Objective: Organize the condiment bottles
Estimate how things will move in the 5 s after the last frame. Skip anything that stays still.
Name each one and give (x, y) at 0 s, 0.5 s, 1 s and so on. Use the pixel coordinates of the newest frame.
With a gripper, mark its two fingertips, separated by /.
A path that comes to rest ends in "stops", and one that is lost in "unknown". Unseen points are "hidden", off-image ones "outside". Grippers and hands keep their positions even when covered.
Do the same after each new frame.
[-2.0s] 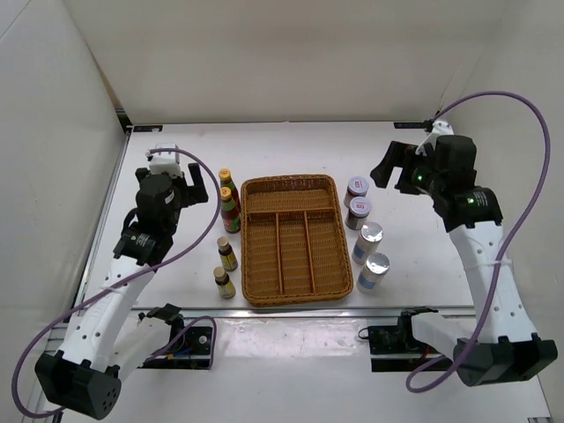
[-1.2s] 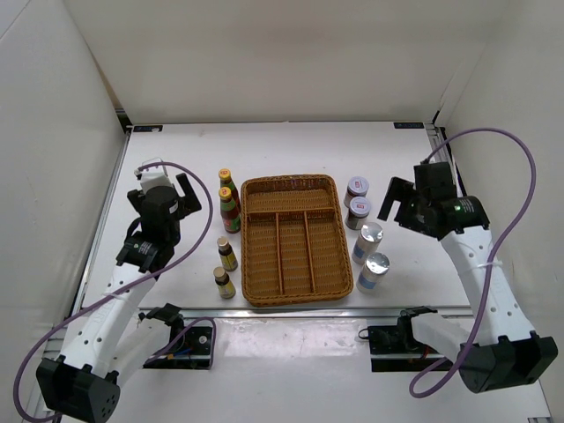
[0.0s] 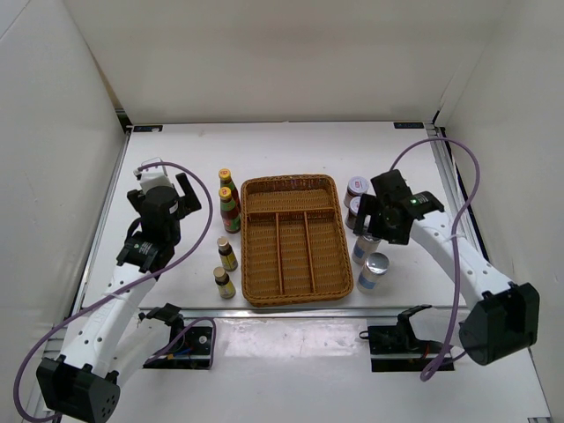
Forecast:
silver-lidded shaker with blue label: (367, 243) (370, 241) (349, 212) (331, 218) (322, 222) stops
silver-lidded shaker with blue label: (373, 272) (373, 272) (373, 272) (373, 272) (373, 272) (373, 272) (373, 272) (371, 272) (370, 271) (370, 271) (352, 250)
robot's right gripper: (359, 233)/(388, 240) (364, 231)/(385, 234) (346, 198)/(367, 199) (318, 215)/(337, 213) (318, 209)/(350, 206) (363, 233)/(398, 238) (360, 269)/(392, 277) (370, 263)/(381, 266) (362, 261)/(391, 268) (364, 263)/(386, 267) (353, 238)/(376, 241)

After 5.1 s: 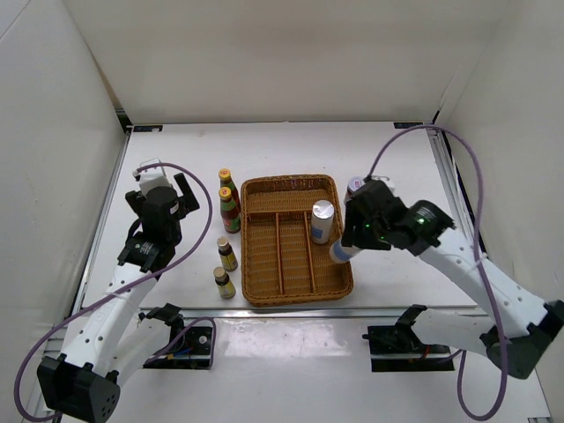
silver-lidded shaker with blue label: (349, 246) (334, 254) stops
small yellow-label bottle: (227, 254) (227, 254) (227, 254) (227, 254) (227, 254) (227, 243) (240, 217) (275, 219) (293, 221) stops
robot's left gripper: (153, 201)/(184, 190) (155, 205)/(186, 194) (192, 211)/(221, 208) (207, 233)/(234, 230) (215, 242)/(235, 241) (215, 243)/(227, 242) (232, 201)/(244, 201) (276, 200)/(287, 202) (288, 209)/(299, 211) (283, 209)/(309, 214) (249, 196)/(281, 202)
robot's right gripper: (343, 240)/(366, 241) (327, 249)/(348, 249) (327, 238)/(359, 239) (329, 237)/(362, 238) (329, 238)/(363, 239) (329, 240)/(362, 241) (332, 240)/(365, 242) (348, 245)/(382, 248) (355, 249)/(389, 253) stops

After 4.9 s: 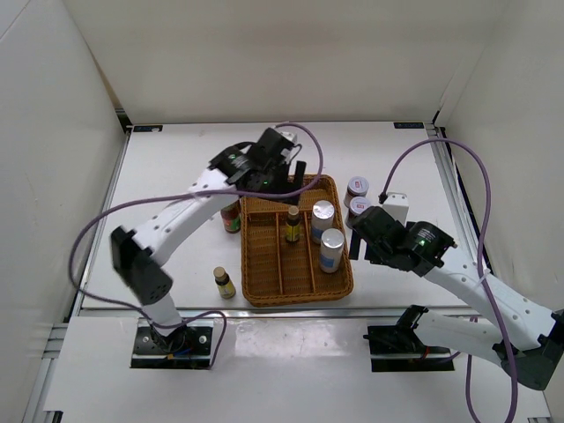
small yellow-label bottle: (224, 283) (224, 283) (224, 283) (224, 283) (227, 279) (247, 254) (286, 242) (294, 250) stops
robot's left gripper: (265, 195)/(296, 201) (210, 246)/(243, 249) (200, 279)/(231, 279) (212, 277)/(234, 276) (219, 277)/(231, 277) (237, 237)/(250, 237) (284, 240)/(295, 242) (290, 244)/(301, 247) (284, 230)/(312, 239) (201, 177)/(235, 176) (206, 188)/(235, 188)

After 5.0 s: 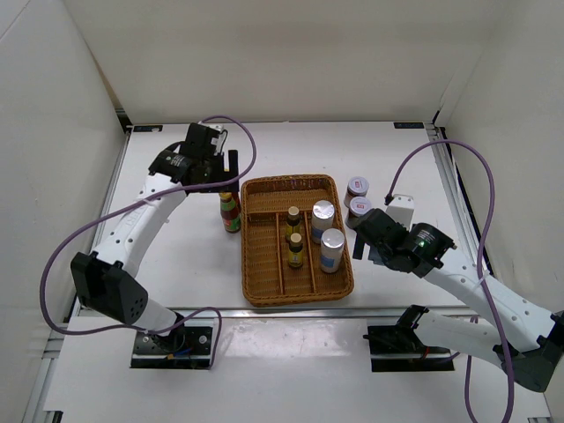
red sauce bottle with yellow cap: (229, 211) (229, 211) (225, 210) (237, 218) (249, 227) (258, 231) stops
red sauce bottle with yellow cap: (229, 192) (229, 192) (229, 192) hidden hidden hidden hidden (229, 192) (227, 189) (223, 179) (226, 223)
robot's left gripper: (206, 188)/(235, 188) (214, 194)/(237, 194) (215, 193)/(228, 193) (227, 170)/(240, 171) (246, 209)/(259, 211) (244, 205)/(273, 210) (206, 154)/(238, 154) (213, 176)/(238, 175) (216, 174)/(229, 173) (209, 152)/(224, 154) (219, 197)/(231, 201)

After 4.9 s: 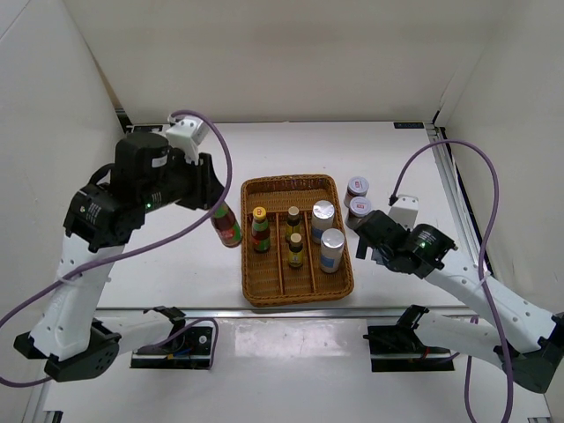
red sauce bottle with yellow cap: (223, 219) (242, 243) (251, 248) (261, 256) (267, 261) stops
dark jar with white lid: (358, 213) (358, 213) (358, 213) (358, 213) (358, 213) (358, 213) (358, 213) (358, 213) (358, 214) (356, 202) (338, 188)
robot's left gripper: (213, 186)/(227, 190) (232, 213)/(243, 216) (245, 222)/(256, 224) (254, 231)/(266, 236) (266, 239)/(278, 244) (262, 212)/(292, 226) (193, 192)/(229, 196) (171, 222)/(204, 223) (173, 217)/(206, 217) stops
robot's right gripper: (367, 248)/(402, 255) (365, 249)/(400, 255) (365, 249)/(400, 255) (365, 249)/(400, 255) (366, 248)/(401, 255) (372, 212)/(410, 214) (358, 205)/(390, 206) (346, 208)/(376, 211) (348, 213)/(371, 215) (355, 209)/(375, 209) (329, 171)/(350, 170)

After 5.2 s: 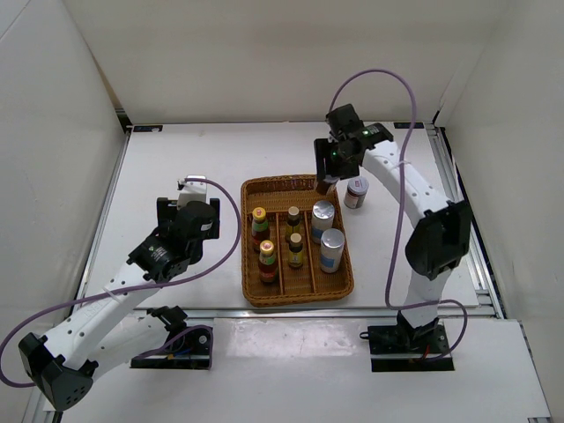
dark jar with white lid: (327, 183) (316, 194) stops
brown jar with white lid: (355, 192) (355, 192) (355, 192) (355, 192) (355, 192) (357, 190) (343, 160) (282, 171) (281, 193) stops
robot's right gripper: (319, 179)/(339, 177) (307, 192)/(326, 189) (305, 196)/(328, 193) (321, 173)/(350, 171) (350, 181)/(378, 185) (352, 190)/(371, 194) (331, 148)/(352, 147) (277, 176)/(293, 168) (280, 193)/(295, 183) (279, 181)/(304, 168) (300, 159)/(326, 150)

